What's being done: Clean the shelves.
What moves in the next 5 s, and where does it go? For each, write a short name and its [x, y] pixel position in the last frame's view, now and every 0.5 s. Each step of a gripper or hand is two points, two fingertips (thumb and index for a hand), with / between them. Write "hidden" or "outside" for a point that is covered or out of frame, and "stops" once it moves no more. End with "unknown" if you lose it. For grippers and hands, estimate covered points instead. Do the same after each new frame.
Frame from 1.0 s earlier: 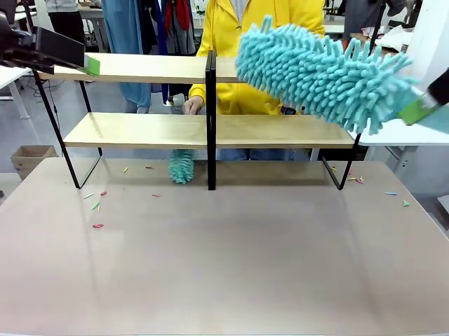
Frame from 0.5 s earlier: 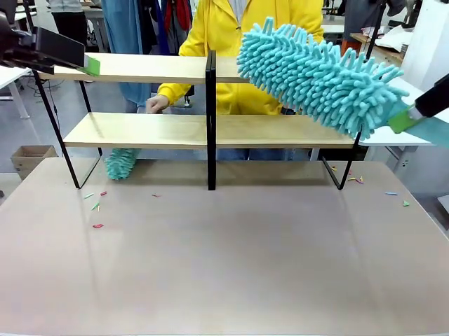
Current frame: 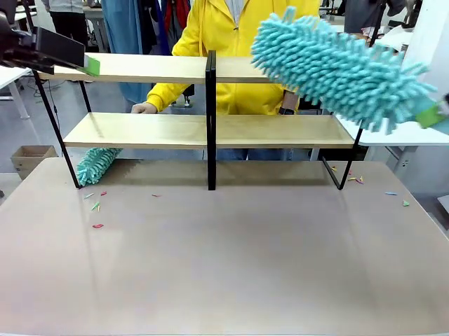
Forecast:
turquoise microfiber duster with handle: [349, 73] [382, 57] [401, 48] [400, 49] [400, 49] [385, 76] [348, 143] [311, 211] [297, 220] [299, 240] [301, 256]
hand on the left: [135, 112]/[132, 117] [168, 122]/[163, 127] [191, 139]/[187, 143] [198, 155]/[194, 160] [201, 155]/[197, 160] [202, 154]/[199, 160] outside outside outside outside outside
robot's left gripper: [96, 71]/[55, 67] [96, 71]/[55, 67] [96, 71]/[55, 67] [96, 71]/[55, 67] [96, 71]/[55, 67] [96, 71]/[55, 67] [101, 92]/[63, 88] [89, 154]/[79, 171] [59, 204]/[70, 228] [58, 190]/[68, 214] [58, 190]/[68, 215]
robot's right gripper: [426, 121]/[426, 122] outside outside outside outside outside outside [362, 235]/[363, 237] [347, 233]/[347, 235] [349, 226]/[354, 234] [371, 206]/[375, 214]

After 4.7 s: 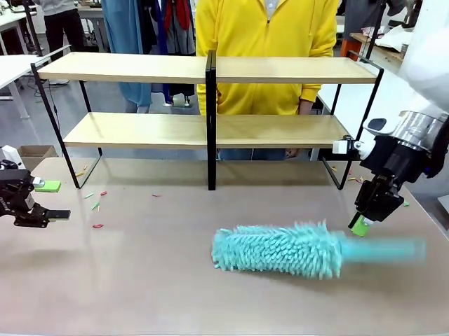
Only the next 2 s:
turquoise microfiber duster with handle: [300, 251] [301, 260] [302, 264] stops
robot's right gripper: [354, 220]/[363, 232] [392, 191]/[396, 199] [440, 204]/outside outside outside

